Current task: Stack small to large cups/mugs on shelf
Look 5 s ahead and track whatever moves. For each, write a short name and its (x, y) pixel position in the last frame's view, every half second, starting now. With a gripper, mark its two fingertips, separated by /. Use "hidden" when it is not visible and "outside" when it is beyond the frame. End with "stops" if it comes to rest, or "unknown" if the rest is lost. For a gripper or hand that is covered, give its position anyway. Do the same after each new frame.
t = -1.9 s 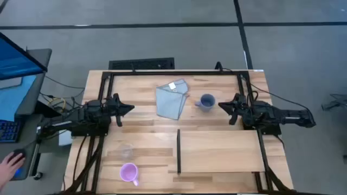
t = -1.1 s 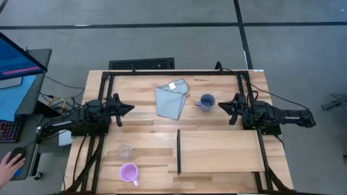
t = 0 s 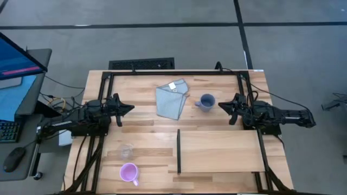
robot's right gripper: (218, 104)/(219, 103) (218, 104)/(219, 103) (218, 104)/(219, 103) (218, 104)/(219, 103) (218, 104)/(219, 103) (220, 100)/(220, 99) (228, 91)/(228, 90) (229, 85)/(230, 84) (219, 85)/(219, 84) (217, 87)/(219, 83) (216, 89)/(219, 81)

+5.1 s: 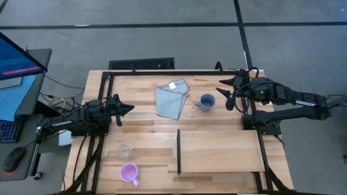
robot's right gripper: (216, 89)/(219, 81) (216, 89)/(220, 81) (216, 89)/(220, 80) (213, 92)/(217, 84) (214, 91)/(219, 85) (211, 99)/(216, 93) (211, 100)/(215, 95) (211, 100)/(213, 97) (211, 99)/(213, 97) (210, 102)/(212, 100) (209, 100)/(210, 99)

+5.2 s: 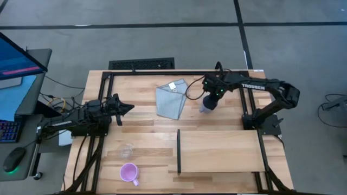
blue-gray mug: (208, 105) (210, 96) (220, 103) (226, 123) (233, 138) (241, 146) (248, 152) (247, 151) (248, 151) stops
robot's right gripper: (211, 99)/(212, 99) (213, 90)/(213, 89) (223, 92)/(223, 91) (227, 116)/(227, 115) (237, 135)/(237, 134) (250, 147)/(251, 147) (255, 148)/(255, 147) (255, 147)/(256, 146) (255, 147)/(256, 147) (255, 150)/(256, 149) (254, 151)/(256, 150)

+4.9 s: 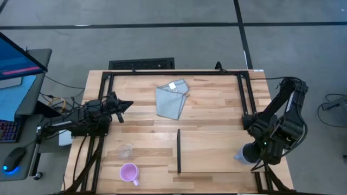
robot's right gripper: (254, 151)/(256, 150) (254, 151)/(256, 150) (254, 152)/(258, 149) (252, 156)/(258, 151) (253, 150)/(259, 146) (237, 131)/(240, 127) (222, 101)/(223, 98) (220, 83)/(221, 81) (219, 85)/(220, 83) (219, 87)/(220, 86) (217, 89)/(218, 88)

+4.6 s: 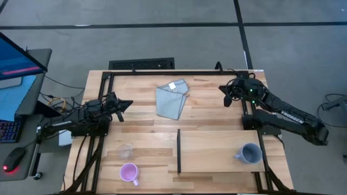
robot's left gripper: (133, 102)/(133, 102) (133, 102)/(133, 102) (133, 100)/(133, 100) (125, 93)/(125, 93) (114, 90)/(114, 96) (111, 101)/(108, 108) (113, 111)/(108, 118) (123, 119)/(119, 124) (126, 125)/(124, 129) (132, 152)/(131, 154) (139, 153)/(137, 155)

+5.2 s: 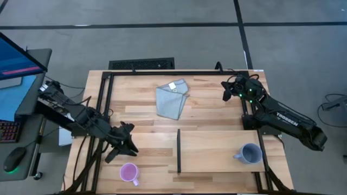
robot's left gripper: (139, 152)/(137, 155) (138, 153)/(134, 160) (134, 161)/(130, 170) (137, 164)/(134, 173) (137, 164)/(134, 173) (136, 159)/(133, 168) (136, 157)/(134, 166) (133, 161)/(131, 169) (133, 161)/(132, 169) (134, 162)/(133, 165) (139, 162)/(139, 162)

